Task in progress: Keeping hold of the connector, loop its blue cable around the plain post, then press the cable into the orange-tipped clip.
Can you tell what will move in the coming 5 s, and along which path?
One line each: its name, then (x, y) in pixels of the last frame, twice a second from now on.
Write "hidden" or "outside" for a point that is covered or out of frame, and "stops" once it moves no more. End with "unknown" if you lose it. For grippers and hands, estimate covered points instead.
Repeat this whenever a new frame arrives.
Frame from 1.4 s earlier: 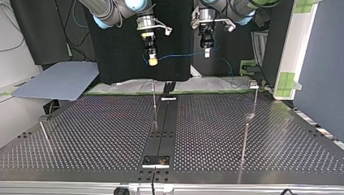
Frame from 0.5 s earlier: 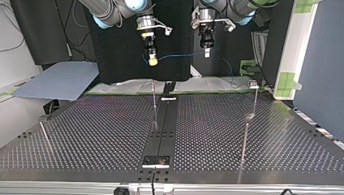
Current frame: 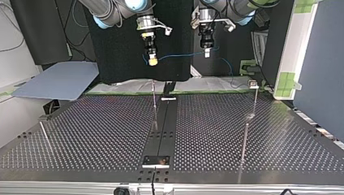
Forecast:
blue cable with connector: (192, 55) (192, 55) (192, 55) (192, 55) (192, 55) (193, 54) (194, 48) (195, 45) (196, 51) (197, 66) (201, 82)
robot's left gripper: (207, 56) (207, 56) (207, 56) (207, 56) (207, 57) (207, 57) (205, 51) (205, 49) (204, 55) (210, 70) (217, 88)
robot's right gripper: (154, 62) (154, 62) (154, 62) (154, 62) (154, 62) (154, 62) (163, 53) (163, 47) (164, 54) (164, 72) (159, 88)

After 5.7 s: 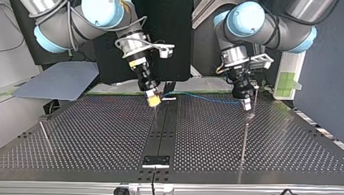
blue cable with connector: (214, 100) (227, 114) (234, 127) (232, 131) (231, 133) (231, 135) (229, 135) (227, 130) (227, 125) (225, 121) (223, 117)
robot's left gripper: (248, 108) (285, 128) (288, 146) (277, 143) (278, 144) (270, 149) (265, 147) (253, 136) (255, 133) (249, 134) (249, 132)
robot's right gripper: (156, 100) (156, 112) (159, 121) (160, 129) (161, 129) (165, 129) (167, 127) (175, 116) (178, 106) (177, 99) (176, 84)

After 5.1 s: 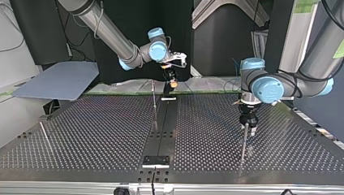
blue cable with connector: (223, 116) (219, 113) (215, 110) (213, 109) (212, 109) (211, 109) (211, 109) (211, 111) (212, 114) stops
robot's left gripper: (249, 132) (248, 131) (247, 131) (246, 131) (246, 131) (246, 130) (245, 129) (243, 128) (244, 128) (243, 128) (246, 125)
robot's right gripper: (174, 83) (167, 77) (155, 66) (147, 62) (145, 61) (139, 62) (135, 56) (131, 69) (130, 75) (133, 68) (134, 68)

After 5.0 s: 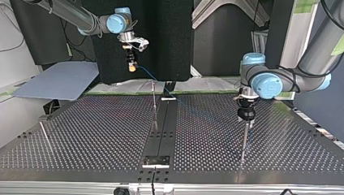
robot's left gripper: (246, 125) (247, 121) (253, 120) (251, 114) (249, 109) (267, 117) (293, 128) (276, 134) (261, 136) (254, 123) (254, 113)

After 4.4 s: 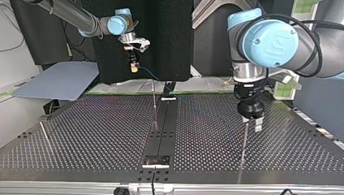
robot's left gripper: (252, 126) (256, 115) (249, 108) (254, 97) (262, 90) (261, 91) (239, 99) (220, 108) (214, 119) (221, 131) (223, 132)

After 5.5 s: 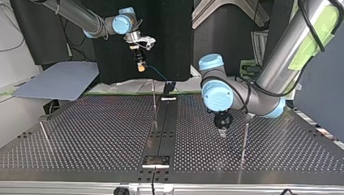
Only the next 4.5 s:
robot's left gripper: (226, 132) (223, 124) (226, 122) (222, 116) (216, 111) (210, 111) (200, 106) (183, 94) (173, 85) (167, 84)

